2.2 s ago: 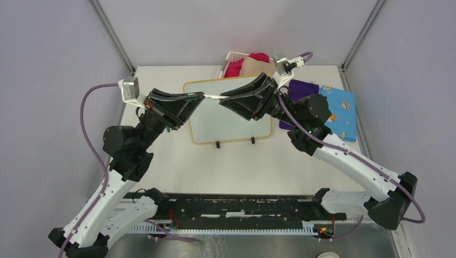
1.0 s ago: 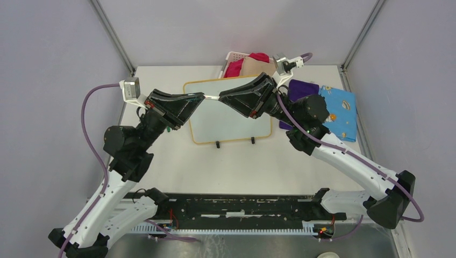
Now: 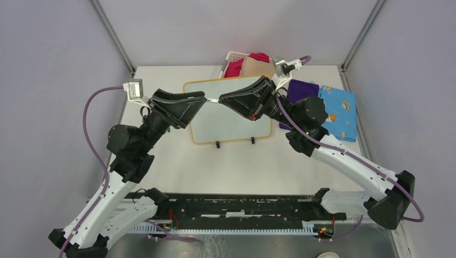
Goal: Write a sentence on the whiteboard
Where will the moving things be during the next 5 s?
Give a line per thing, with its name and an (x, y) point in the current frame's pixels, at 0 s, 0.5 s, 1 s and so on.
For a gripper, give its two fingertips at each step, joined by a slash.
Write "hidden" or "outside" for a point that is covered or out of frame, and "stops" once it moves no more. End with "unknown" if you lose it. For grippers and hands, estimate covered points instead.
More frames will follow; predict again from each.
white marker pen: (222, 102) (242, 82) (243, 91) (236, 93) (233, 95) (240, 109) (247, 123) (254, 128) (264, 127) (270, 127) (274, 126)
robot's left gripper: (202, 91)/(204, 96) (195, 92)/(198, 90) (204, 91)/(202, 87) (200, 90)/(198, 91) (202, 91)/(200, 94) (181, 100)/(198, 100) (169, 120)/(192, 121) (176, 121)/(195, 118) (200, 146)/(218, 147) (210, 149)/(224, 148) (217, 146)/(224, 146)
robot's right gripper: (221, 97)/(221, 96) (252, 83)/(253, 82) (248, 90)/(249, 89) (240, 92)/(242, 92) (237, 94)/(238, 93) (237, 103)/(239, 102) (247, 121)/(249, 120) (255, 127)/(256, 126) (266, 128)/(268, 127) (273, 128)/(274, 127) (275, 127)/(277, 126)

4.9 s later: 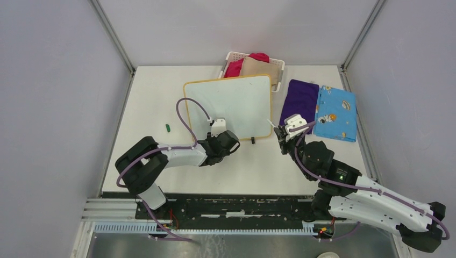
white marker pen: (274, 126) (274, 126) (274, 126) (274, 126) (275, 124) (273, 123) (266, 123) (259, 124) (251, 126) (246, 124) (243, 123)
yellow-framed whiteboard: (229, 110) (233, 111) (237, 113) (240, 115) stops
robot's left gripper: (216, 146)/(224, 146) (220, 145)/(223, 145) (225, 148)/(229, 147) (227, 155)/(234, 155) (215, 150)/(232, 150) (185, 127)/(209, 127) (161, 106)/(184, 100) (180, 111)/(194, 106) (195, 106)/(206, 106) (198, 112)/(207, 113) (199, 119)/(207, 121)
robot's right gripper: (275, 127)/(277, 126) (276, 127)/(277, 126) (275, 127)/(277, 126) (275, 128)/(277, 127) (278, 125)/(279, 124) (275, 125)/(276, 124) (267, 124)/(269, 123) (262, 124)/(264, 123) (253, 127)/(255, 125) (248, 125)/(250, 123) (246, 124)/(248, 122)

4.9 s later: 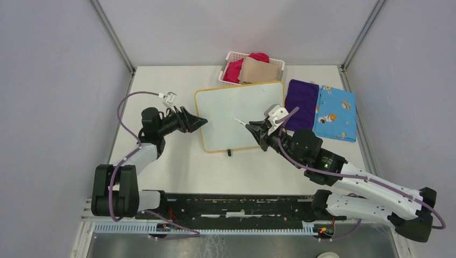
white marker pen: (244, 123) (240, 124) (239, 125) (238, 125) (236, 126) (235, 126) (235, 126) (235, 126) (235, 126) (233, 122) (228, 121)
robot's left gripper: (199, 119)/(207, 120) (202, 121)/(209, 123) (203, 126)/(208, 127) (206, 125)/(209, 126) (208, 125)/(210, 126) (208, 125)/(210, 126) stops
robot's right gripper: (247, 124)/(248, 122) (244, 124)/(245, 123) (242, 125)/(244, 123) (241, 126)/(242, 124) (239, 127)/(240, 125) (238, 126)/(240, 125) (238, 127)/(240, 125) (238, 127)/(240, 125) (238, 127)/(240, 126) (238, 121)/(239, 120) (226, 117)/(227, 116)

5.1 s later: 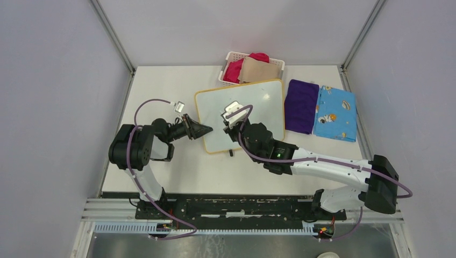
white marker pen: (226, 122) (226, 119) (225, 119) (222, 120) (221, 120) (219, 119) (215, 115) stops
robot's right gripper: (226, 117)/(227, 115) (227, 117)/(229, 116) (225, 119)/(227, 117) (222, 119)/(224, 117) (222, 118)/(224, 116) (221, 116)/(223, 115) (217, 110)/(219, 109) (219, 110)/(221, 109) (219, 108)/(220, 107) (217, 108)/(218, 107) (214, 111)/(216, 110)

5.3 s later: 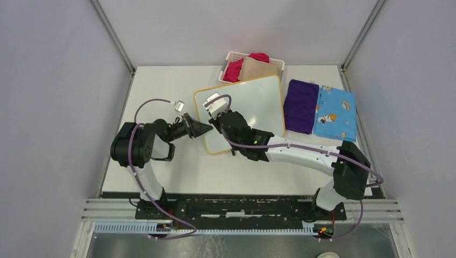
white marker pen: (213, 113) (216, 115) (214, 117) (218, 115) (223, 112) (222, 111) (223, 113) (224, 113) (224, 111) (226, 110) (229, 111)
robot's right gripper: (218, 111)/(220, 110) (221, 114)/(223, 113) (217, 118)/(218, 116) (226, 111)/(228, 110) (225, 109)/(227, 108) (224, 110)/(225, 108) (225, 111)/(227, 110) (227, 113)/(228, 112) (225, 109)/(227, 108) (229, 108)/(230, 107) (231, 111)/(233, 110)

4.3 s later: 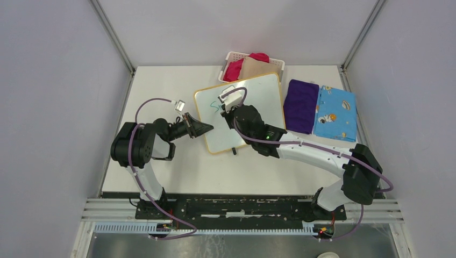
white marker pen: (224, 110) (229, 112) (228, 110) (229, 109) (232, 109) (235, 111) stops
robot's right gripper: (227, 108)/(229, 107) (231, 111)/(233, 110) (231, 110)/(232, 109) (231, 106)/(233, 105) (235, 107)/(236, 106) (237, 110)/(239, 109) (240, 105)/(242, 104) (237, 106)/(239, 105) (236, 107)/(238, 106) stops

